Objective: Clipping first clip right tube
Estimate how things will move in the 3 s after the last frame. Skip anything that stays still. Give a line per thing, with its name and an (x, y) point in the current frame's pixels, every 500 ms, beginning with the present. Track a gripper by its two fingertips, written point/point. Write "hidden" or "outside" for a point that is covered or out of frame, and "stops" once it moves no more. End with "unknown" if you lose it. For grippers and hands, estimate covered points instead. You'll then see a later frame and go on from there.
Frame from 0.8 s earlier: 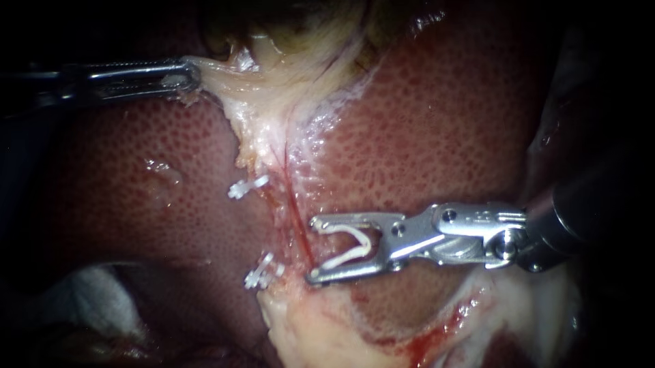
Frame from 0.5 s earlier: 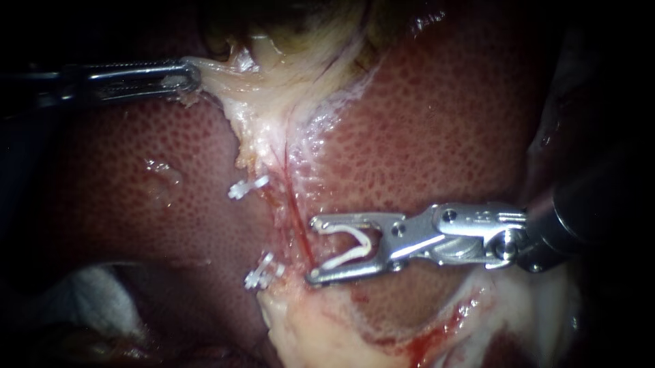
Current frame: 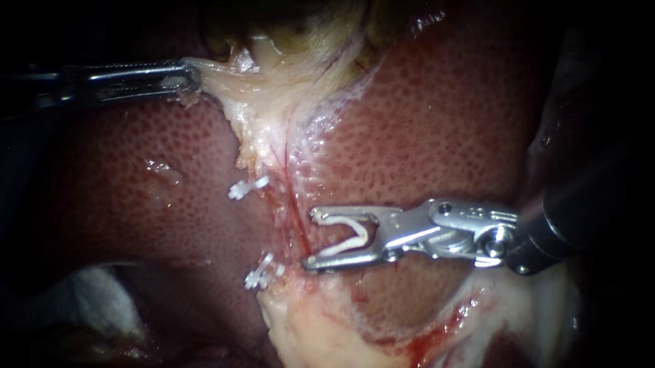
white surgical clip: (340, 237) (329, 240) (320, 250) (313, 261) (306, 265) stops
right gripper: (312, 214)/(304, 265) (305, 219)/(295, 265) (297, 232)/(288, 274) (290, 246)/(282, 286) (284, 256)/(278, 289) (278, 261)/(274, 278) (279, 260)/(276, 273)

